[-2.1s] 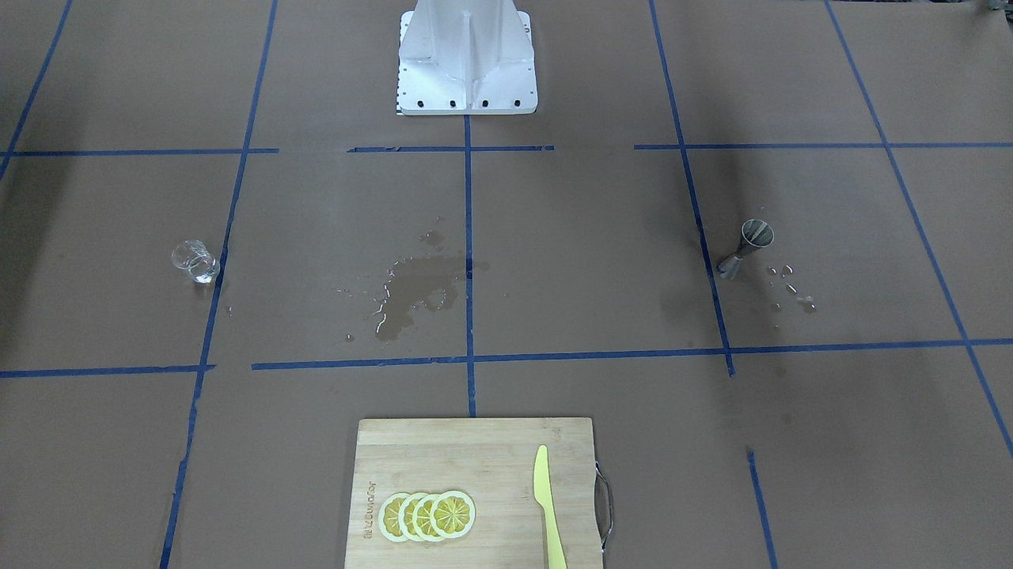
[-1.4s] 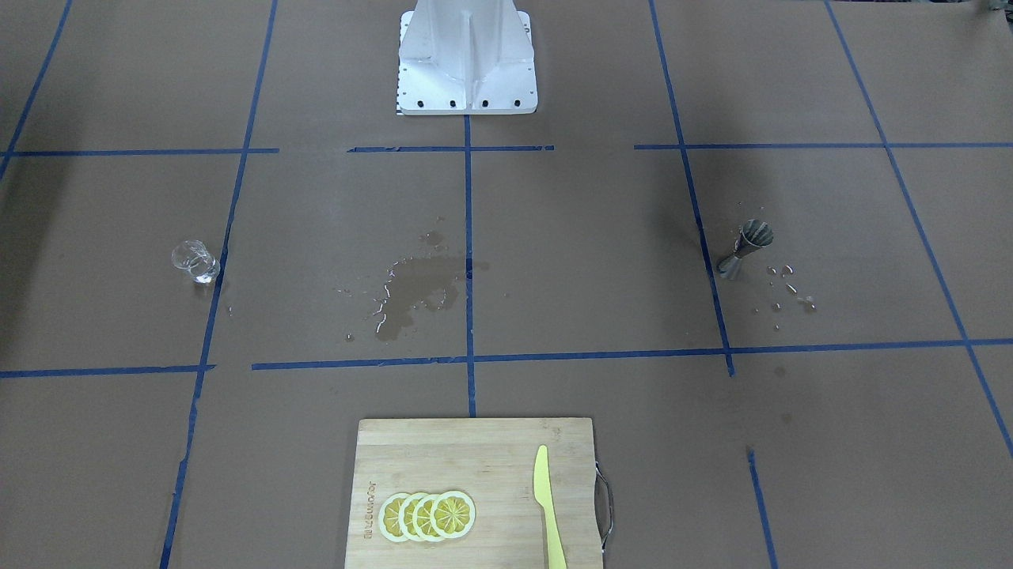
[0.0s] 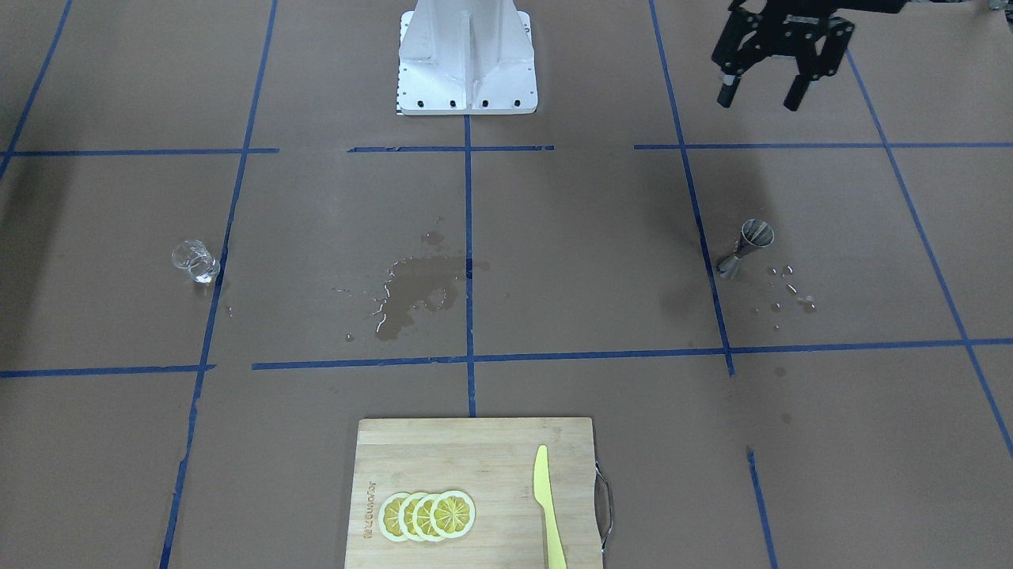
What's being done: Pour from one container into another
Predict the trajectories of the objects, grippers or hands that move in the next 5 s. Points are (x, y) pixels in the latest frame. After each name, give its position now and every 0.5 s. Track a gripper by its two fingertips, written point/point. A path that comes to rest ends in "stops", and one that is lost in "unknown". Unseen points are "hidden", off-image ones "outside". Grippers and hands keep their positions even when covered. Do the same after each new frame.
robot's left gripper: (789, 109)/(727, 105) (704, 107)/(649, 107) (717, 114)/(664, 120) (735, 136)/(683, 145) (739, 168)/(689, 180) (753, 196)/(706, 212) (763, 232)/(718, 252) (778, 245)/(733, 267) (766, 252)/(725, 273) (765, 258)/(731, 275) (760, 266)/(747, 273)
robot's right gripper: outside outside outside outside outside (45, 181)/outside (77, 174)/(7, 176) (104, 172)/(35, 173) (120, 174)/(54, 175) (137, 174)/(71, 175) (159, 175)/(93, 176)

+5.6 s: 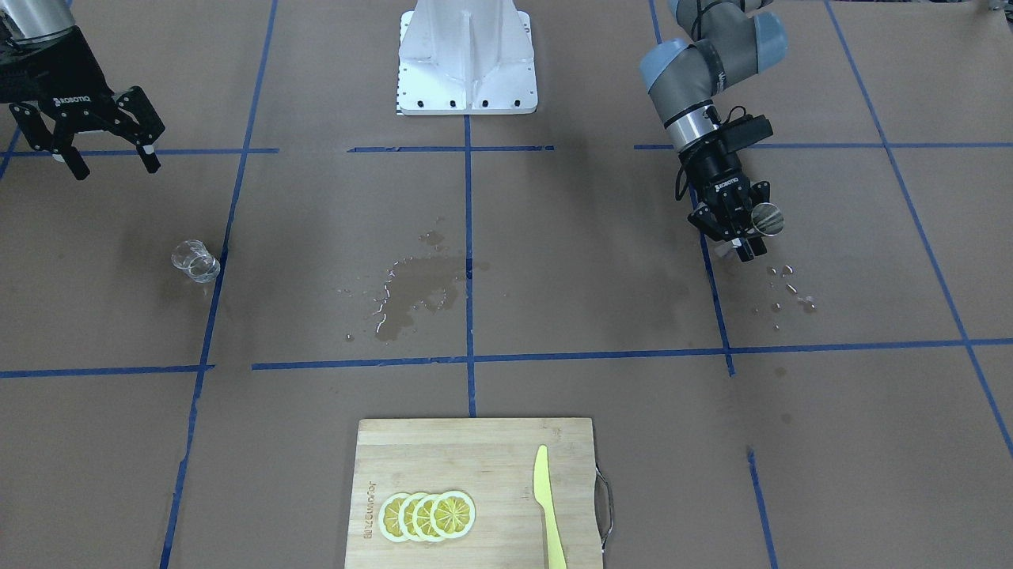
clear glass measuring cup: (196, 262) (196, 262) (196, 262) (196, 262) (196, 262) (196, 262) (196, 262) (196, 262) (195, 261) (200, 254) (233, 234)
steel jigger: (752, 229) (736, 224) (715, 222) (684, 224) (672, 228) (671, 232) (671, 235) (670, 237) (670, 239) (647, 232) (580, 211)
robot's left gripper: (761, 255)/(750, 260) (753, 250)/(742, 254) (712, 248)/(700, 252) (677, 250)/(664, 252) (669, 256)/(656, 259) (670, 261)/(657, 263) (671, 262)/(658, 264) (672, 262)/(659, 264) (671, 264)/(657, 267) (637, 257)/(624, 258) (554, 235)/(541, 232)
robot's right gripper: (156, 171)/(90, 177) (175, 190)/(109, 194) (201, 208)/(141, 211) (216, 225)/(157, 227) (235, 252)/(177, 253) (231, 265)/(175, 266) (226, 267)/(174, 268) (223, 270)/(181, 271) (215, 273)/(184, 274) (221, 263)/(187, 266) (239, 239)/(201, 246)

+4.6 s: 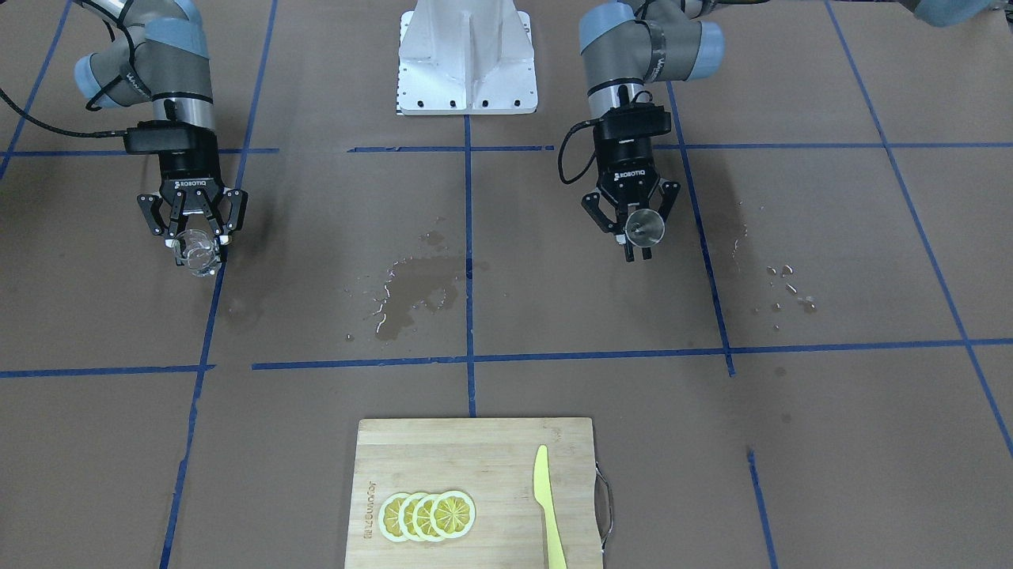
clear glass measuring cup: (201, 253) (239, 230) (277, 209) (306, 206) (334, 203) (362, 201) (372, 201) (381, 201) (390, 201) stops
steel jigger: (643, 231) (568, 207) (496, 185) (476, 193) (457, 200) (437, 207) (434, 206) stops
robot's left gripper: (626, 254)/(613, 255) (540, 230)/(528, 225) (482, 210)/(472, 201) (452, 221)/(444, 212) (441, 230)/(432, 221) (435, 229)/(426, 220) (430, 228)/(421, 219) stops
robot's right gripper: (224, 260)/(189, 263) (246, 236)/(209, 243) (313, 214)/(276, 227) (359, 209)/(322, 220) (361, 212)/(324, 221) (376, 211)/(343, 219) (385, 213)/(358, 219) (396, 211)/(371, 216) (395, 215)/(376, 215) (402, 211)/(387, 209) (399, 210)/(387, 206)

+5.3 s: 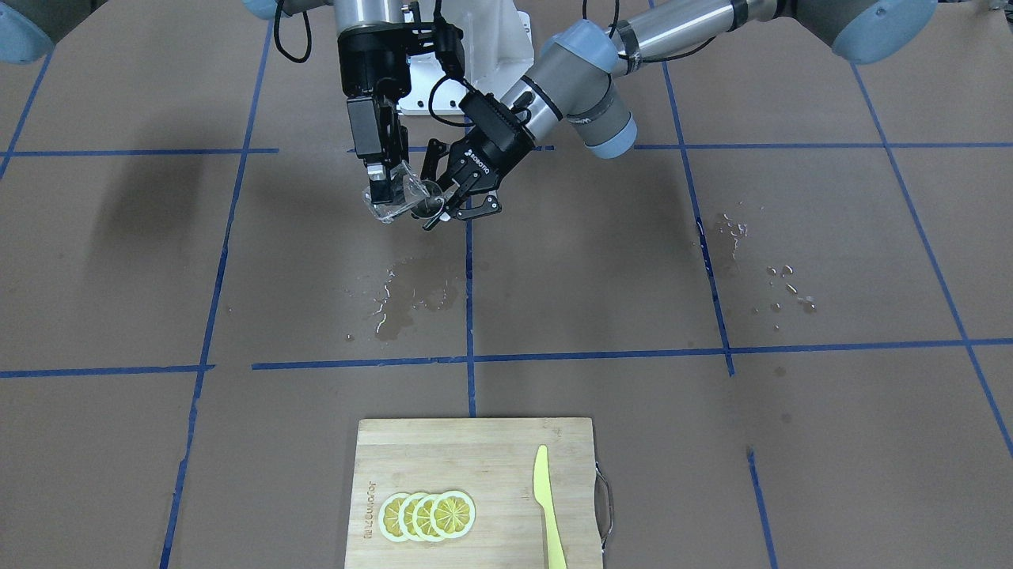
clear glass measuring cup: (397, 194) (399, 184) (401, 173) (398, 159) (380, 133) (348, 130) (306, 144) (245, 171) (182, 200) (154, 216) (146, 221)
steel jigger: (427, 202) (427, 202) (427, 201) (428, 200) (430, 197) (448, 206) (479, 224) (564, 244) (655, 265) (742, 263) (782, 256)
robot's left gripper: (424, 225)/(415, 216) (424, 225)/(415, 216) (423, 224)/(414, 214) (423, 223)/(414, 214) (423, 220)/(414, 210) (432, 228)/(423, 218) (478, 258)/(467, 249) (556, 284)/(542, 278) (646, 301)/(632, 298) (738, 293)/(725, 293) (797, 285)/(785, 287)
robot's right gripper: (396, 209)/(384, 204) (394, 205)/(383, 199) (401, 192)/(388, 186) (403, 179)/(386, 172) (396, 156)/(367, 148) (364, 143)/(321, 138) (321, 165)/(275, 163) (263, 200)/(215, 200) (202, 223)/(155, 222) (184, 231)/(140, 228) (170, 241)/(131, 242)

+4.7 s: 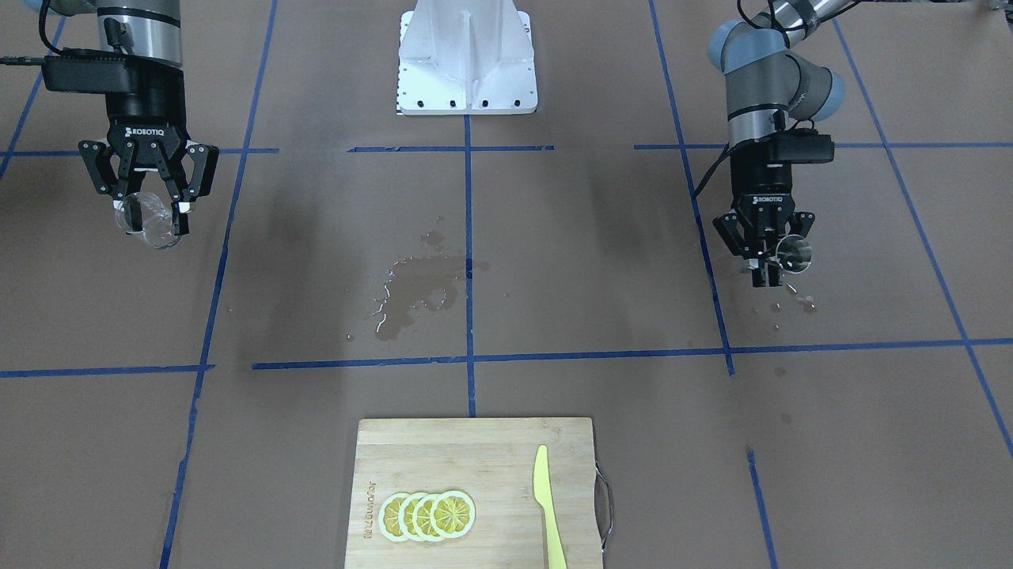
steel jigger: (780, 258) (783, 255) (785, 253) (780, 253) (770, 257) (767, 258) (766, 258) stops
robot's left gripper: (778, 286)/(765, 286) (794, 283)/(783, 285) (793, 278)/(782, 281) (791, 278)/(780, 281) (776, 283)/(765, 286) (775, 284)/(764, 287) (775, 284)/(763, 286) (777, 283)/(761, 287) (780, 282)/(758, 287) (788, 273)/(743, 285) (775, 270)/(727, 282)

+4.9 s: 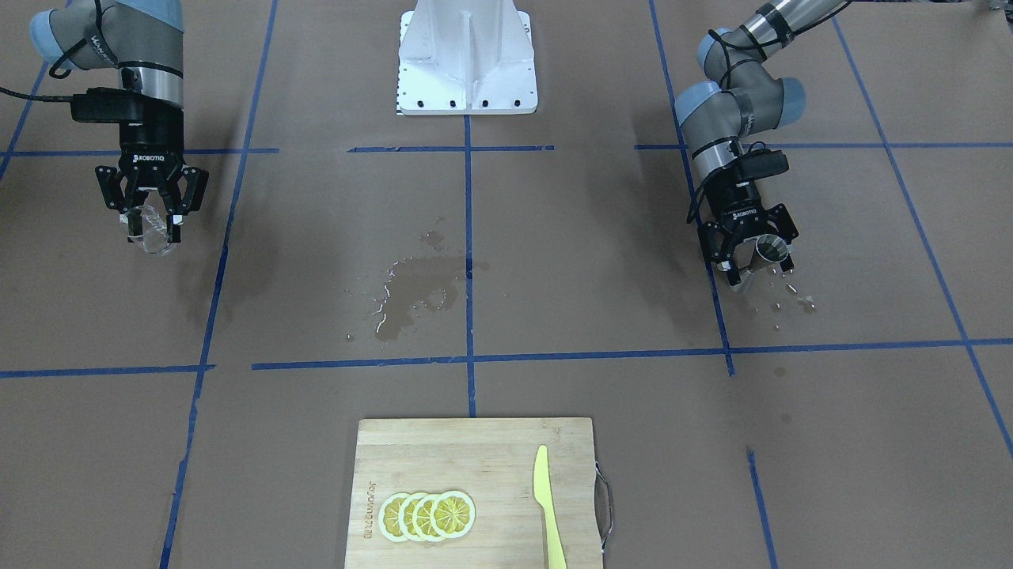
clear glass measuring cup: (150, 231) (151, 232) (153, 234) (156, 235) (168, 233) (180, 233) (192, 241) stops
robot's left gripper: (781, 271)/(732, 284) (769, 261)/(720, 272) (758, 238)/(708, 246) (753, 217)/(701, 222) (745, 178)/(691, 176) (744, 167)/(690, 163) (745, 167)/(690, 163) (744, 166)/(689, 161) (739, 157)/(684, 150) (748, 144)/(690, 133) (805, 134)/(738, 121)
robot's right gripper: (173, 245)/(140, 244) (174, 247)/(140, 246) (174, 249)/(141, 248) (176, 251)/(143, 250) (187, 247)/(156, 246) (203, 248)/(174, 248) (212, 253)/(183, 253) (219, 250)/(174, 250) (223, 243)/(166, 243) (210, 215)/(153, 217) (220, 190)/(164, 195)

